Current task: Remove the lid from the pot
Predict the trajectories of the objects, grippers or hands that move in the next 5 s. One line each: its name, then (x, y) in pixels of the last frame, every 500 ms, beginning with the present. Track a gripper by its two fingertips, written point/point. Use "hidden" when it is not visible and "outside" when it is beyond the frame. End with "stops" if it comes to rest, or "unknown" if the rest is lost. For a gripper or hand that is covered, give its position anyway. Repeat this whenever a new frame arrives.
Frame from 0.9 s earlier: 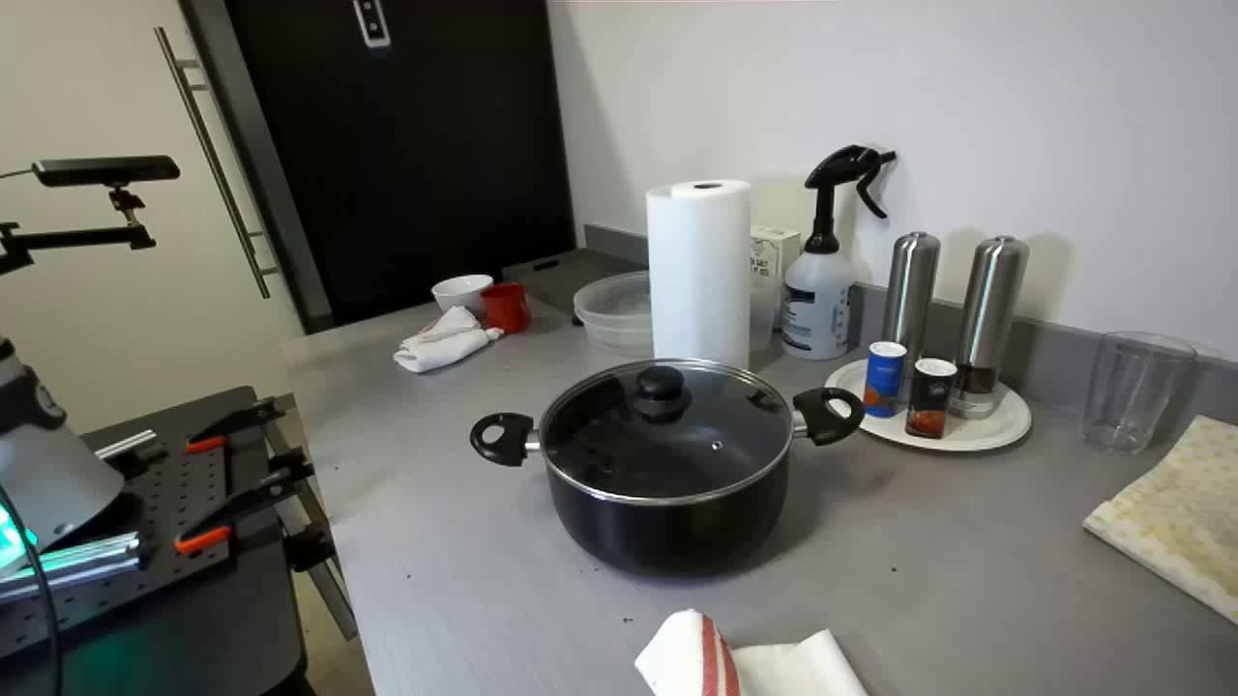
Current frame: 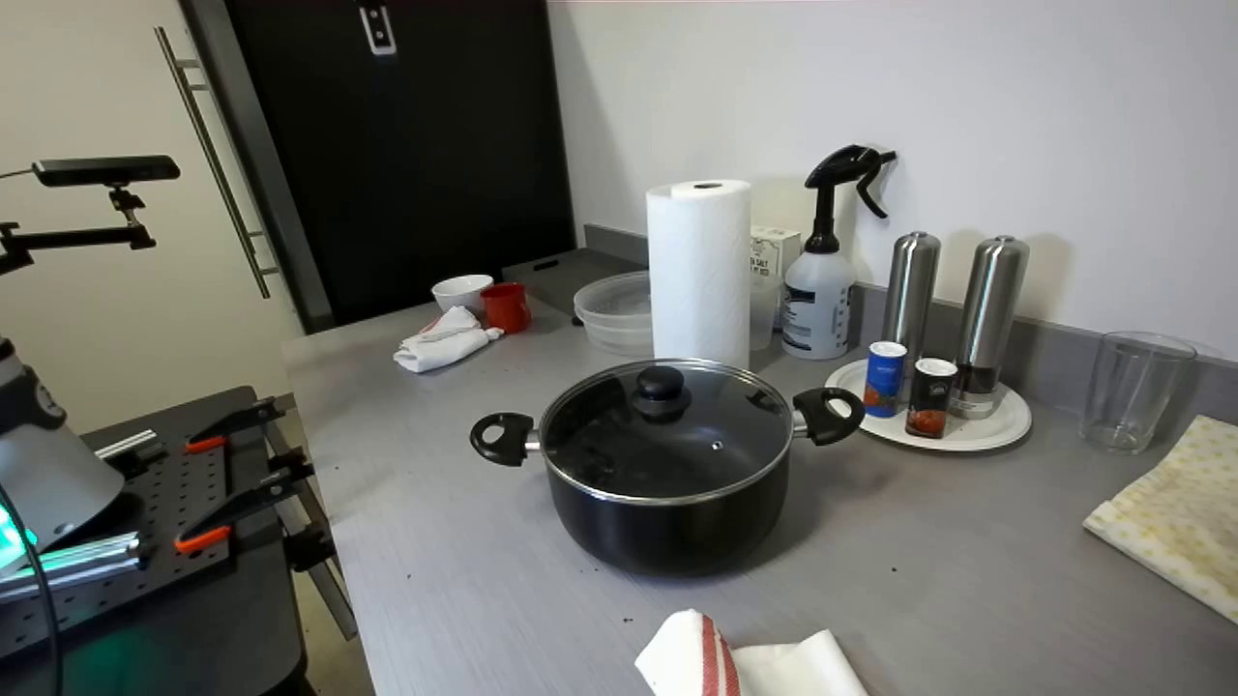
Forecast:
glass lid with black knob: (665, 429) (665, 429) (665, 429) (665, 429) (665, 429) (665, 429) (665, 429) (666, 429) (671, 421) (662, 401) (643, 370)
gripper: (387, 52)/(391, 62) (442, 110)/(446, 113) (520, 174)/(524, 171) (587, 238)/(593, 227) (628, 298)/(636, 278) (648, 344)/(659, 317) (650, 383)/(666, 351) (654, 409)/(672, 375) (665, 402)/(676, 380) (670, 393)/(679, 374) (659, 360)/(665, 342)

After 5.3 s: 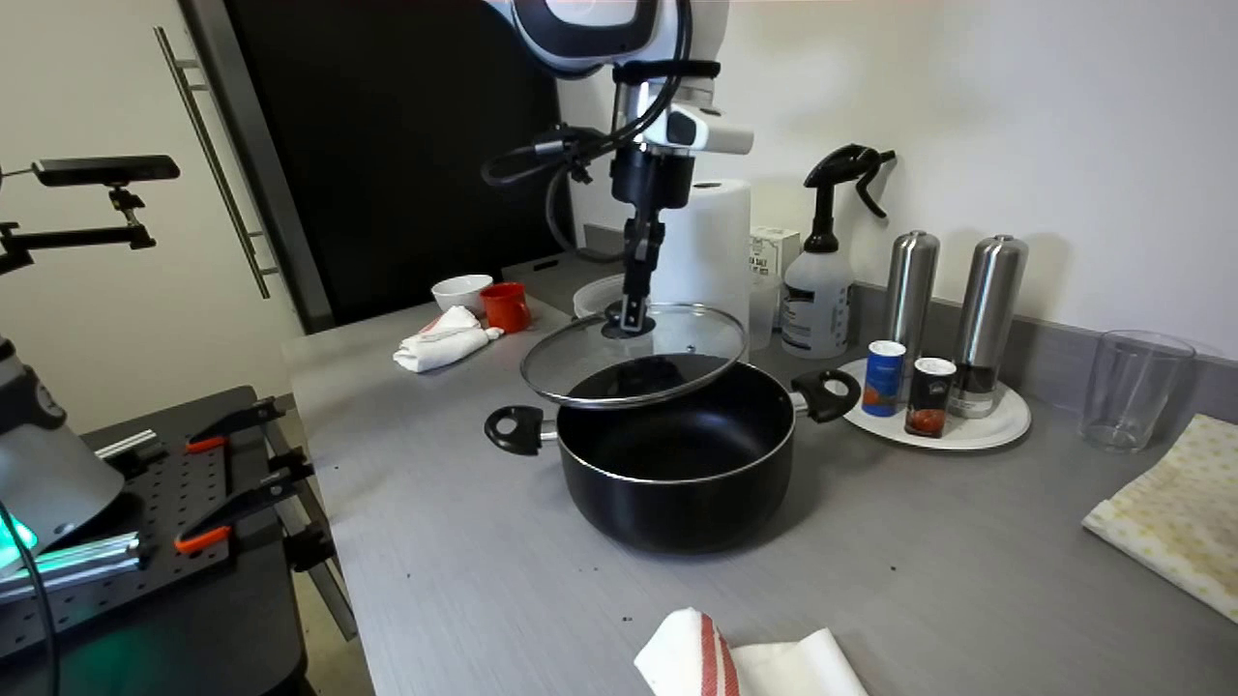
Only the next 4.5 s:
glass lid with black knob: (632, 354) (567, 340) (520, 342) (499, 368) (487, 388) (486, 391) (486, 394) (486, 400) (494, 417) (513, 443)
gripper: (634, 332)/(636, 318) (572, 316)/(568, 308) (533, 316)/(522, 314) (510, 347)/(496, 346) (503, 362)/(487, 362) (503, 361)/(484, 364) (501, 366)/(482, 369) (500, 369)/(480, 370) (509, 398)/(488, 392) (533, 418)/(511, 408)

